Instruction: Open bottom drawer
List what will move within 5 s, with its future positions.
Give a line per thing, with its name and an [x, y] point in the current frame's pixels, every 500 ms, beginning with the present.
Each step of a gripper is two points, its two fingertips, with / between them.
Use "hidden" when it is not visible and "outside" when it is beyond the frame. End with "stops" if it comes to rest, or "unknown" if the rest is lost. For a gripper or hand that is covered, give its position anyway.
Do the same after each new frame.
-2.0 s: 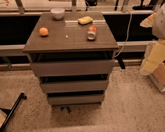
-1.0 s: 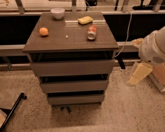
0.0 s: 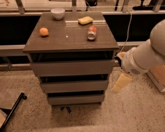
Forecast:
gripper with yellow fingers: [113, 92]/[117, 55] [106, 94]/[112, 62] [103, 95]/[110, 64] [98, 98]/[106, 69] [95, 99]/[104, 72] [93, 101]/[102, 76] [89, 103]/[99, 82] [88, 106]/[97, 85] [88, 109]/[96, 88] [88, 110]/[95, 91] [86, 110]/[94, 92]

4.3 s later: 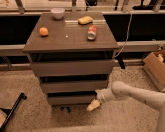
gray drawer: [76, 98] [76, 98] [76, 98] [76, 98] [76, 98] [76, 98] [75, 98] [75, 99] [75, 100] [75, 101] [75, 102]
gripper with yellow fingers: [88, 110]/[95, 91] [87, 110]/[95, 92] [86, 110]/[94, 93] [85, 109]/[94, 94] [84, 108]/[93, 95] [84, 106]/[93, 95] [82, 105]/[91, 94] [81, 103]/[89, 94] [82, 101]/[87, 95] [82, 102]/[84, 99] [81, 106]/[82, 104]

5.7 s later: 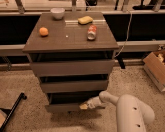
gray drawer: [75, 102] [75, 102] [75, 102] [76, 102] [76, 103] [76, 104] [76, 105] stops
gripper with yellow fingers: [80, 107]/[81, 105] [80, 106]/[84, 101] [80, 109]/[89, 97] [81, 109]/[90, 98] [83, 109]/[88, 102] [85, 112]/[90, 104] [85, 113]/[90, 105] [86, 115]/[91, 107] [87, 114]/[91, 107] [87, 115]/[92, 107] [87, 119]/[95, 106]

